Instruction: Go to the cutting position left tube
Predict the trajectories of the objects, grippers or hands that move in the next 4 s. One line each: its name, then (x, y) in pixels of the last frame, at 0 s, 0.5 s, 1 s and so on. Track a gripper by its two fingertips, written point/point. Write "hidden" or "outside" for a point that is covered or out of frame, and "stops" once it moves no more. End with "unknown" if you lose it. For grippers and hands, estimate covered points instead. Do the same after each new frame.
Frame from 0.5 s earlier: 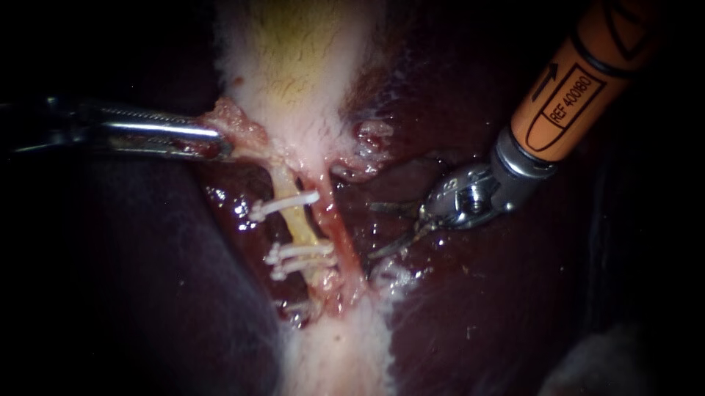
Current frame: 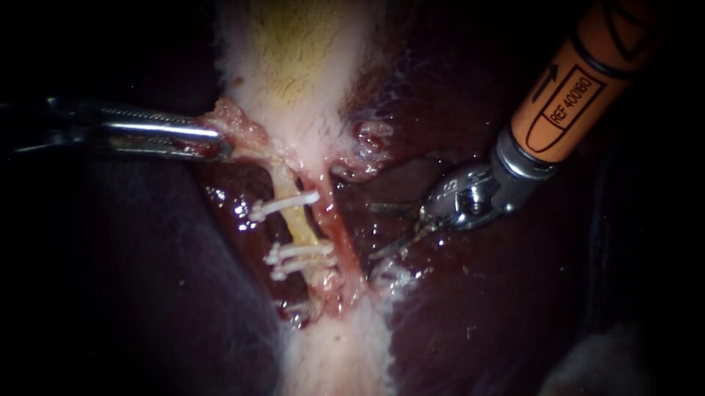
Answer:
yellow tube with white clips: (298, 228) (298, 228) (298, 228) (298, 228) (295, 230) (292, 231) (285, 233) (276, 231) (274, 230)
right gripper: (369, 207)/(366, 261) (351, 209)/(346, 262) (332, 212)/(327, 264) (313, 215)/(308, 266) (291, 222)/(287, 273) (269, 229)/(267, 280) (244, 238)/(244, 288) (224, 233)/(225, 281) (218, 230)/(218, 277)

